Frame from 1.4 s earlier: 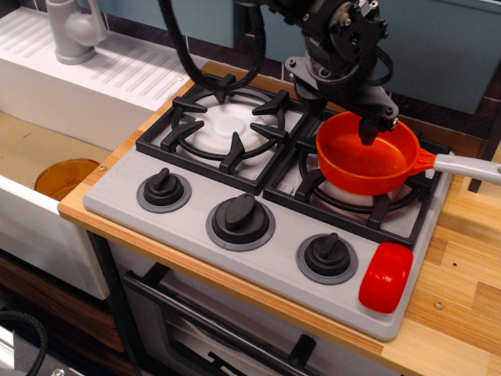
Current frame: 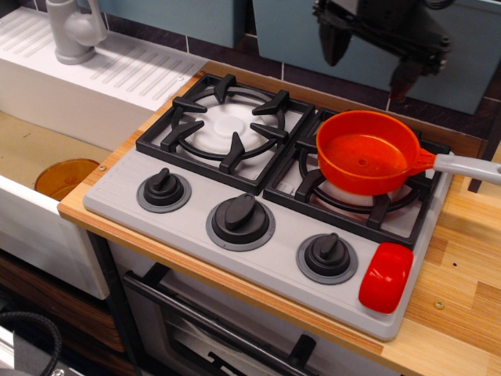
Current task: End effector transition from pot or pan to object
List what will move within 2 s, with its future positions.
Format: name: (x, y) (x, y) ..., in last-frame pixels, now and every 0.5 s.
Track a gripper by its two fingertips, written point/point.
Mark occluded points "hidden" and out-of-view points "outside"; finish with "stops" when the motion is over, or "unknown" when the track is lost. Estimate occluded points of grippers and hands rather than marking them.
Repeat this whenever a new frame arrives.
black robot gripper: (332, 65)/(397, 99) (365, 120)/(435, 160) (375, 185)/(444, 230) (349, 225)/(418, 269) (342, 242)/(409, 287)

